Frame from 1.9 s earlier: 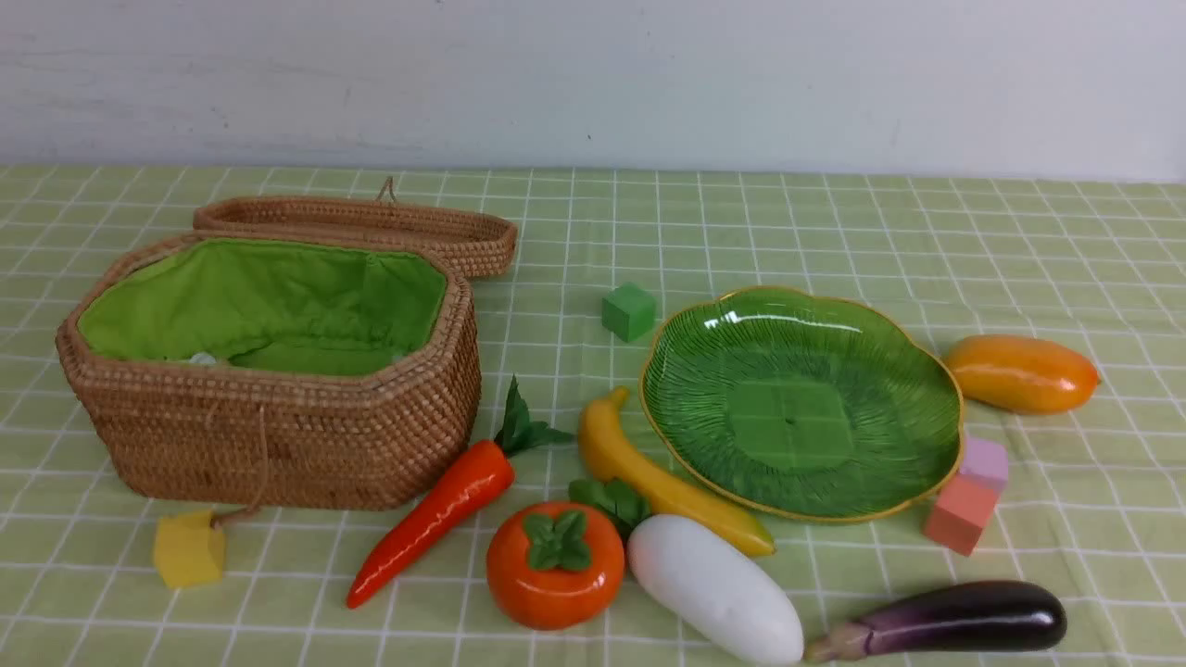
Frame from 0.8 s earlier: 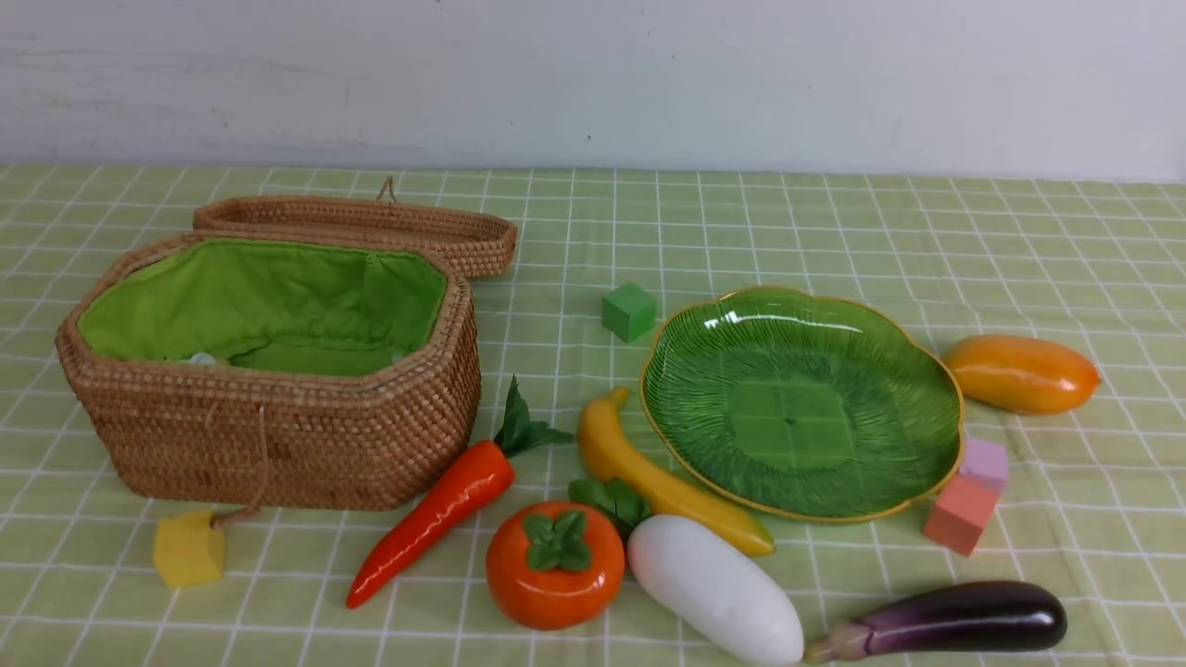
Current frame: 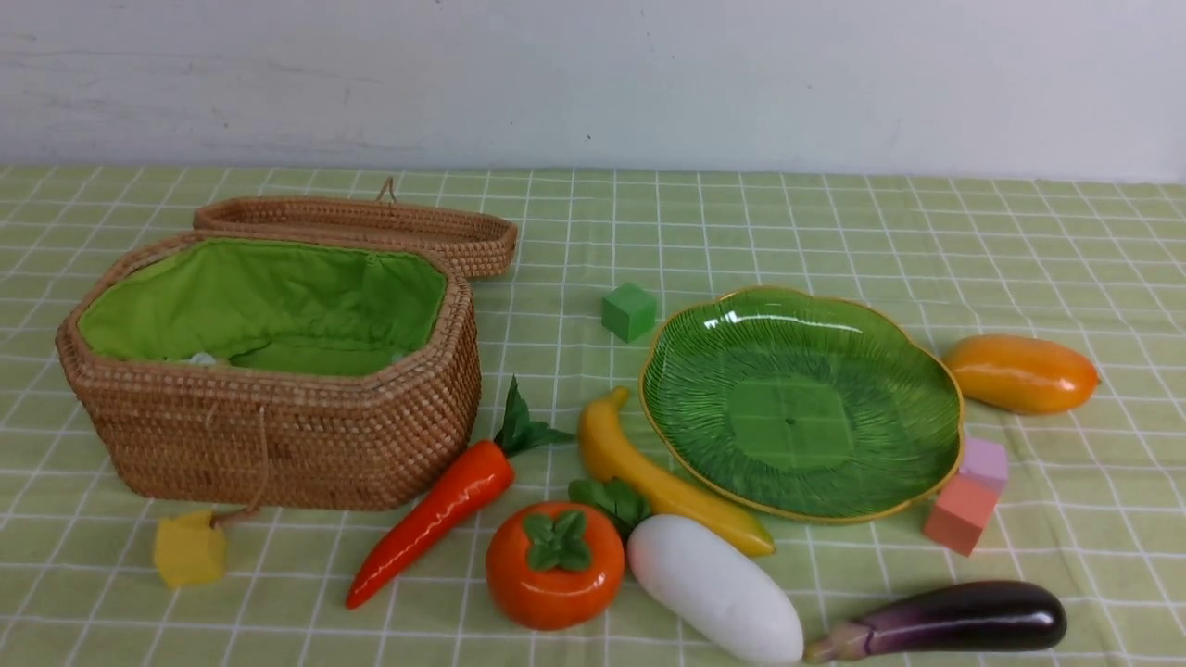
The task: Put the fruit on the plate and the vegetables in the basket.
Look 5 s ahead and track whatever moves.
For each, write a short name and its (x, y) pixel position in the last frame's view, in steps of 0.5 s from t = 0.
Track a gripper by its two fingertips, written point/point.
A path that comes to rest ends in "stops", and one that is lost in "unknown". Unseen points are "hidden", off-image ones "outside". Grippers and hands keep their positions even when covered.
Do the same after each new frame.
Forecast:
orange carrot: (452, 497) (452, 497) (452, 497) (452, 497) (452, 497) (452, 497) (460, 495) (474, 493) (484, 491) (462, 332) (357, 273)
robot's left gripper: outside (225, 572)/(225, 572) (353, 607)/(353, 608) (356, 582)/(387, 598) (391, 606)/(431, 634) (364, 572)/(421, 607) (395, 557)/(455, 598) (417, 553)/(450, 576) (412, 564)/(439, 584) (387, 432)/(417, 463) (214, 250)/(234, 286)

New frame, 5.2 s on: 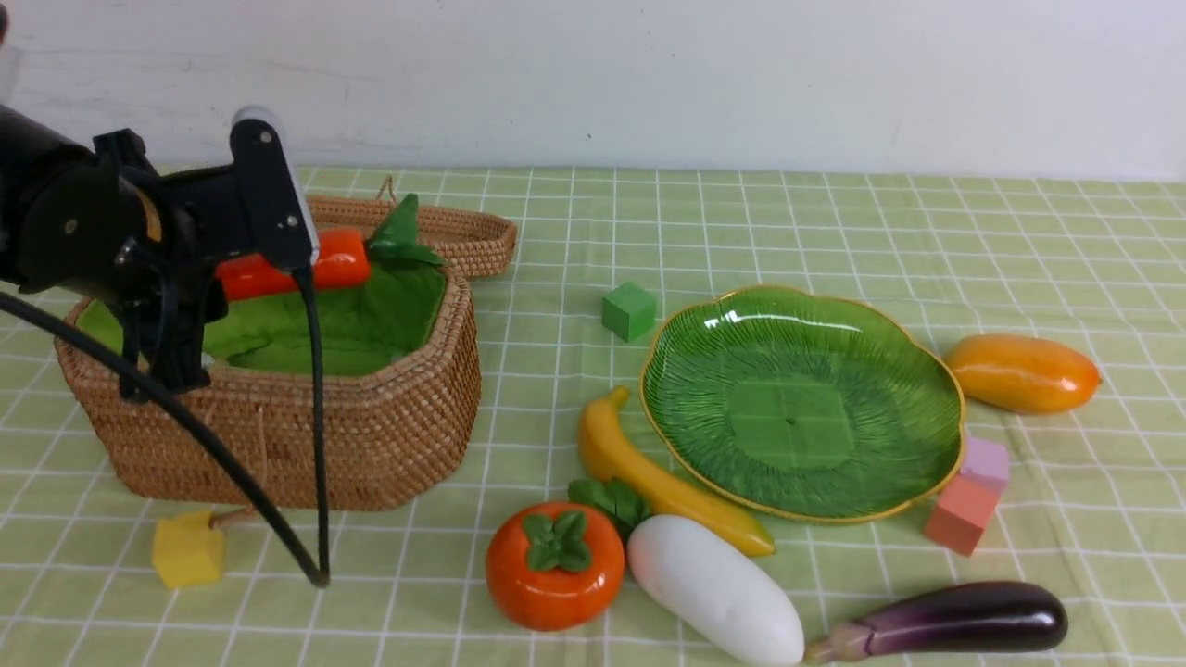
orange carrot: (308, 263) (300, 298) (300, 372) (300, 372) (300, 371) (300, 371) (300, 371) hidden hidden hidden hidden
orange persimmon: (556, 563) (556, 563) (556, 563) (554, 556) (552, 550) (550, 543) (526, 537) (514, 477) (525, 464) (601, 390) (646, 384)
robot's left gripper: (209, 272)/(219, 308) (196, 236)/(211, 303) (237, 223)/(291, 265) (517, 555)/(525, 567) (543, 530)/(592, 629) (558, 517)/(583, 593) (531, 502)/(565, 577) (511, 447)/(552, 524) (510, 448)/(551, 526) (610, 341)/(656, 417) (629, 359)/(672, 432)

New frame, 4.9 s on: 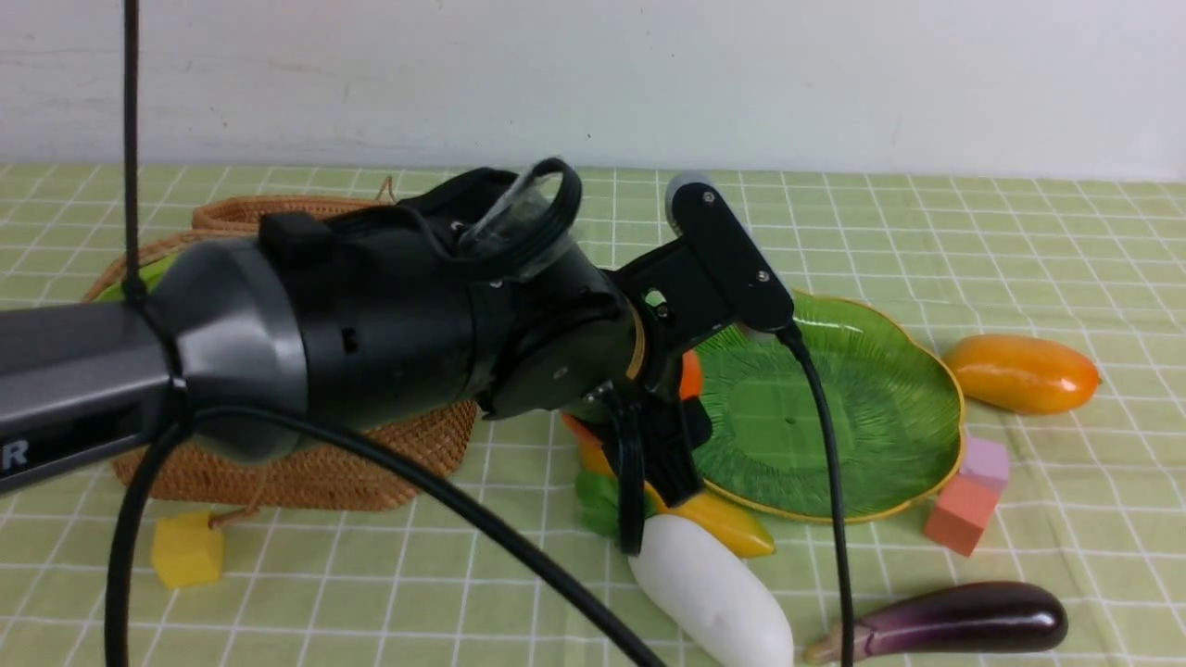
orange persimmon: (632, 385) (702, 380) (765, 380) (785, 404) (805, 428) (817, 443) stops
white radish with leaves: (697, 580) (697, 580) (697, 580) (697, 580) (697, 580) (696, 583) (694, 590) (698, 591) (673, 598) stops
robot's left gripper: (629, 359)/(672, 432) (704, 354)/(740, 425) (769, 355)/(803, 420) (730, 310)/(782, 390) (604, 584)/(604, 585) (740, 565)/outside (750, 581)/(725, 652) (767, 566)/outside (749, 578)/(712, 664) (728, 603)/outside (732, 570)/(719, 656)

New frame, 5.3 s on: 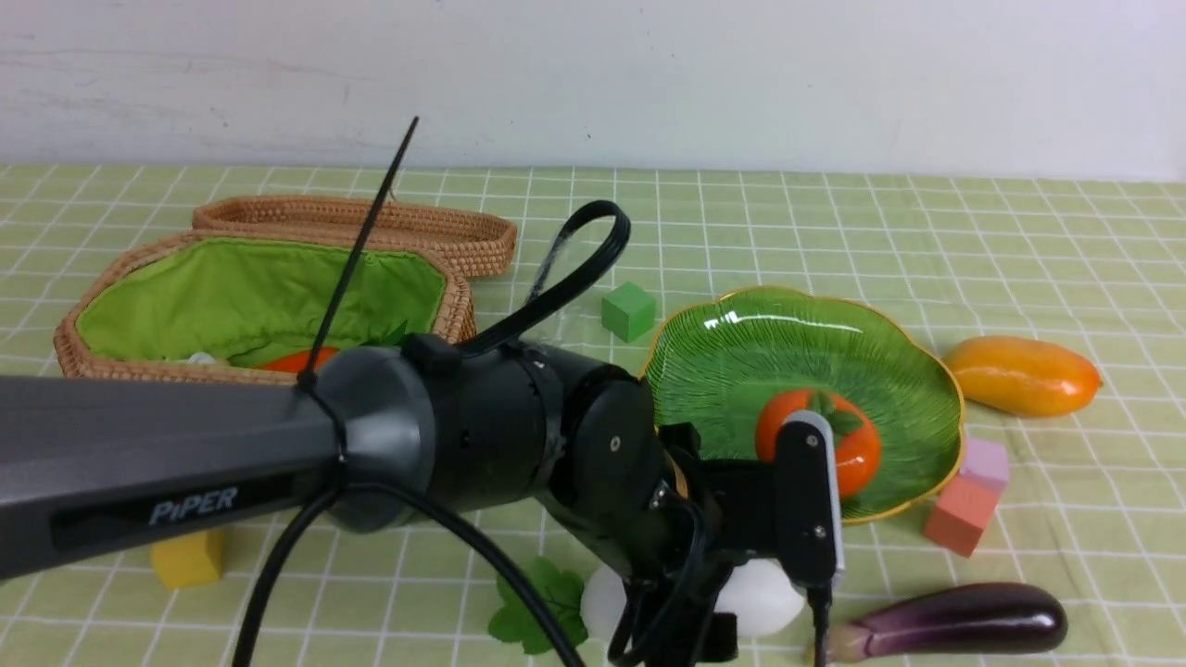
white radish with leaves: (667, 602) (617, 549) (567, 496) (517, 443) (264, 288) (215, 279) (237, 325) (243, 335) stops
robot's left gripper: (729, 566)/(728, 652) (719, 570)/(726, 656) (663, 485)/(697, 570) (555, 367)/(604, 444) (260, 186)/(324, 243) (236, 212)/(298, 265) (209, 167)/(290, 227) (273, 288)/(273, 288) (139, 512)/(139, 512) (137, 513)/(137, 513) (140, 480)/(140, 480)
robot's right gripper: outside outside outside outside outside outside outside (1100, 426)/(1130, 401) (764, 465)/(770, 459) (580, 492)/(626, 455) (581, 495)/(627, 452)

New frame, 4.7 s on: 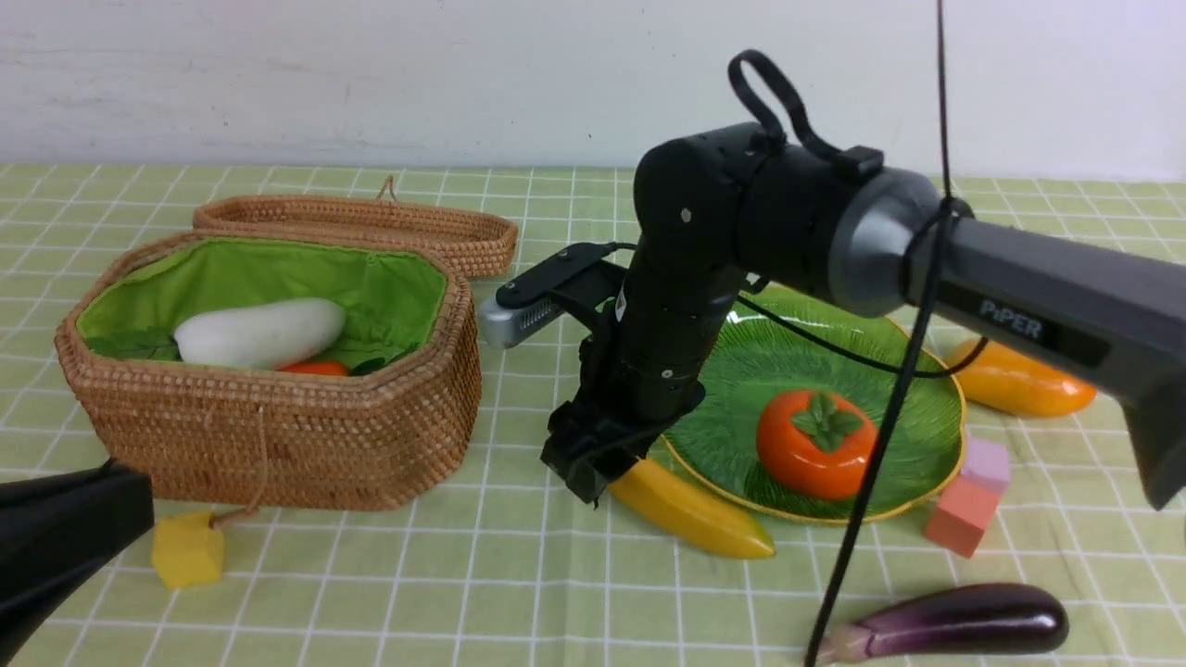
yellow banana: (665, 487) (665, 487) (665, 489) (662, 496) (656, 502) (658, 506) (643, 385) (878, 282) (881, 312) (883, 343) (871, 363)
robot's left gripper: (138, 497)/(138, 497) (139, 428)/(139, 428) (131, 383)/(131, 383) (133, 391)/(133, 391) (134, 394)/(134, 394) (141, 457)/(141, 457) (139, 507)/(139, 507) (161, 513)/(161, 513) (189, 536)/(189, 536) (190, 551)/(190, 551) (191, 564)/(191, 564)
robot's right gripper: (578, 491)/(626, 449) (581, 492)/(626, 449) (591, 479)/(637, 435) (594, 510)/(639, 468) (607, 520)/(638, 492) (604, 522)/(635, 495) (575, 399)/(611, 373) (801, 270)/(842, 257) (832, 275)/(873, 267) (836, 341)/(873, 330) (830, 350)/(904, 329)

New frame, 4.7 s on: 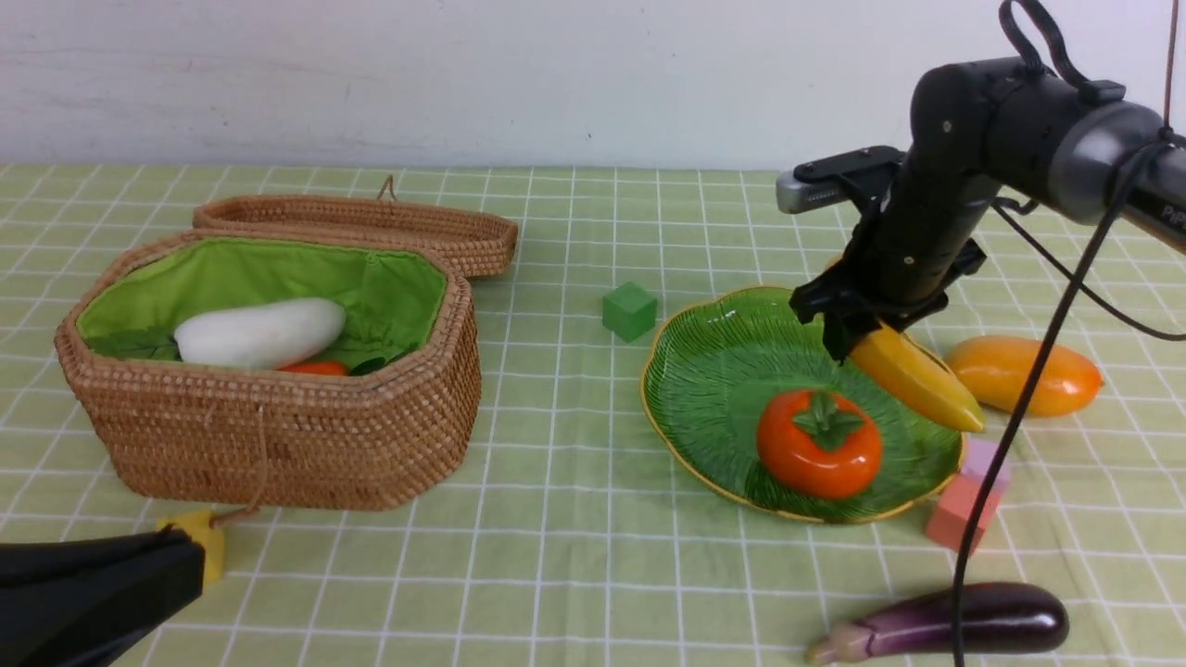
yellow banana: (884, 356) (863, 368) (843, 380) stops
purple eggplant: (949, 621) (949, 621) (949, 621) (942, 616) (918, 611) (646, 371) (358, 195) (293, 241) (317, 337) stops
robot's left gripper: (191, 563)/(191, 563) (191, 564)/(191, 564) (200, 576)/(200, 576) outside outside (175, 461)/(175, 461) outside outside outside (169, 540)/(169, 541) (270, 608)/(270, 609)
robot's right gripper: (833, 349)/(870, 338) (863, 300)/(941, 282) (1002, 606)/(1019, 567) outside/(965, 598) outside/(964, 637) (688, 500)/(720, 454) (303, 213)/(348, 174) (300, 270)/(367, 202) (546, 152)/(553, 144) (1106, 267)/(1119, 265) (1041, 369)/(1089, 319)

